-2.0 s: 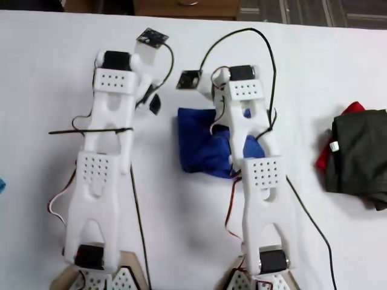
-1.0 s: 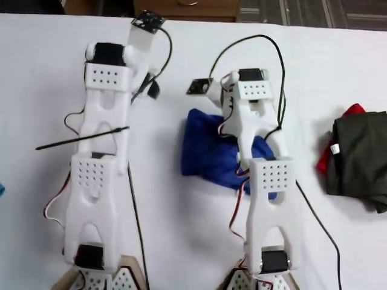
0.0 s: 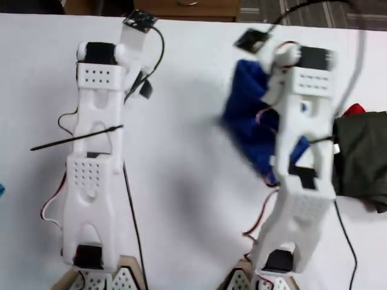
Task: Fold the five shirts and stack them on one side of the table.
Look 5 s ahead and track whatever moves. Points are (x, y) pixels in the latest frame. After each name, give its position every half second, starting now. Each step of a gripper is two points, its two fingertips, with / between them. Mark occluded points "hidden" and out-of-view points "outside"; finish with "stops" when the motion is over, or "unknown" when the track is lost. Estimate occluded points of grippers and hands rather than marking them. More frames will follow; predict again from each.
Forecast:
blue shirt: (270, 122) (306, 133) (341, 144) (371, 153) (373, 156) (375, 158) stops
teal printed shirt: (1, 190) (1, 190) (1, 190) (1, 190) (1, 190) (1, 190) (1, 190) (1, 190) (7, 173) (37, 112) (77, 133)
left gripper: (148, 99)/(127, 98) (143, 101)/(122, 100) (139, 103)/(117, 101) (132, 103)/(110, 100) (115, 93)/(94, 94) (99, 83)/(77, 88) outside outside outside (19, 86)/(12, 89) (36, 121)/(25, 125)
right gripper: (276, 114)/(282, 115) outside outside outside outside outside outside (338, 183)/(359, 176) (334, 211)/(358, 198) (343, 205)/(366, 200) (294, 185)/(317, 178)

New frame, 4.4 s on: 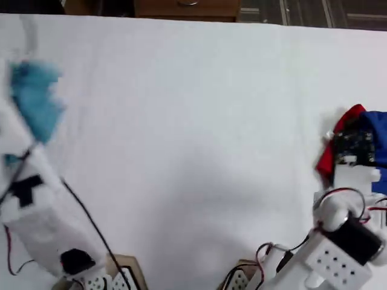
teal printed shirt: (29, 108) (69, 129) (110, 150) (150, 172) (151, 178) (166, 164) (192, 157) (197, 161) (198, 161) (199, 162) (200, 154)
left gripper: (16, 79)/(10, 82) (33, 114)/(22, 118) (50, 149)/(35, 154) (67, 185)/(47, 190) (64, 200)/(44, 202) (63, 198)/(44, 201) (73, 185)/(54, 188) (82, 182)/(64, 187) (92, 197)/(71, 199) stops
right gripper: (353, 208)/(376, 204) (304, 189)/(327, 182) (254, 169)/(277, 161) (204, 150)/(227, 139) (172, 149)/(189, 140) (216, 136)/(222, 134) (248, 124)/(256, 123) (201, 116)/(221, 110) (184, 127)/(203, 121) (196, 126)/(203, 123) (209, 91)/(216, 89)

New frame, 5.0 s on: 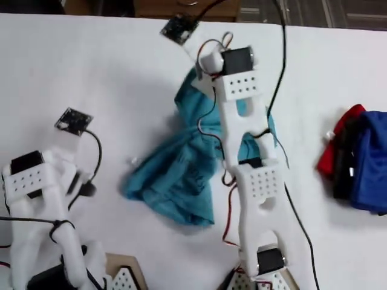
teal printed shirt: (200, 154) (210, 160) (221, 165) (227, 169) (227, 168) (228, 168) (229, 168) (230, 167) (230, 144) (208, 148) (187, 153)
left gripper: (92, 196)/(71, 197) (118, 189)/(103, 186) (145, 182)/(135, 176) (162, 178)/(157, 170) (153, 163)/(149, 159) (152, 163)/(149, 158) (157, 169)/(154, 159) (166, 170)/(162, 166) (149, 140)/(145, 134) (130, 151)/(126, 147) (110, 163)/(106, 159)
right gripper: (209, 91)/(216, 89) (234, 105)/(241, 103) (259, 120)/(266, 118) (274, 128)/(281, 127) (278, 128)/(285, 127) (284, 128)/(291, 127) (284, 128)/(291, 127) (284, 128)/(291, 127) (291, 113)/(298, 112) (266, 145)/(277, 140) (241, 178)/(257, 168)

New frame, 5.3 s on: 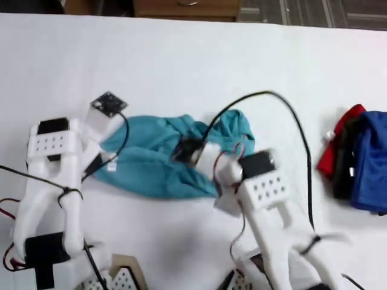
teal printed shirt: (174, 156) (175, 157) (176, 158) (176, 158) (175, 158) (174, 158) (177, 161) (177, 162) (178, 147) (180, 132) (190, 156)
left gripper: (99, 170)/(94, 167) (99, 170)/(94, 166) (99, 170)/(94, 166) (99, 170)/(95, 167) (100, 171)/(96, 168) (99, 172)/(95, 168) (99, 171)/(94, 167) (99, 169)/(94, 166) (89, 156)/(84, 153) (79, 144)/(74, 140) (46, 152)/(38, 144)
right gripper: (226, 197)/(244, 185) (228, 185)/(244, 175) (231, 174)/(244, 166) (229, 175)/(240, 169) (223, 184)/(232, 180) (220, 196)/(226, 192) (212, 211)/(219, 207) (211, 214)/(218, 210) (237, 163)/(245, 158) (263, 112)/(272, 106) (317, 111)/(329, 104)

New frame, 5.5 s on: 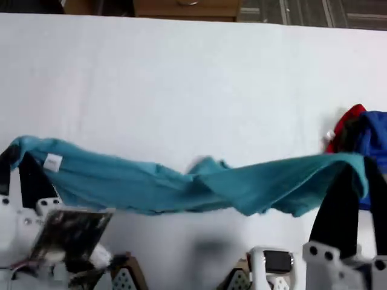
teal printed shirt: (195, 184) (204, 152) (202, 173) (215, 156) (209, 171) (194, 164) (185, 152) (180, 149) (181, 154) (182, 165) (182, 175)
left gripper: (27, 152)/(18, 145) (34, 98)/(22, 89) (38, 110)/(28, 101) (52, 123)/(43, 116) (45, 135)/(36, 129) (64, 117)/(57, 112) (82, 99)/(77, 95) (87, 88)/(82, 85) (90, 97)/(85, 93) (92, 118)/(87, 114) (93, 143)/(88, 139)
right gripper: (348, 164)/(366, 157) (362, 68)/(377, 61) (369, 114)/(385, 108) (368, 84)/(384, 76) (376, 110)/(385, 103) (329, 88)/(338, 83) (284, 64)/(294, 59) (266, 63)/(274, 60) (265, 78)/(272, 74) (262, 104)/(269, 101) (259, 137)/(266, 135)

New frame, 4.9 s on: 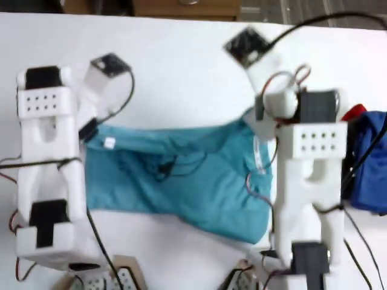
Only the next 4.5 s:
teal printed shirt: (183, 174) (182, 179) (181, 181) (181, 182) (181, 182) (179, 182) (176, 174) (174, 169) stops
left gripper: (93, 135)/(88, 131) (94, 175)/(89, 171) (96, 198)/(91, 194) (94, 209)/(86, 200) (98, 195)/(89, 184) (104, 174)/(94, 163) (102, 148)/(95, 140) (96, 133)/(90, 127) (92, 150)/(85, 140) (94, 166)/(86, 155)
right gripper: (261, 126)/(267, 123) (255, 183)/(262, 181) (251, 204)/(257, 202) (247, 210)/(261, 206) (246, 195)/(262, 190) (246, 175)/(261, 169) (248, 151)/(258, 147) (247, 138)/(260, 134) (231, 176)/(249, 168) (220, 202)/(239, 192)

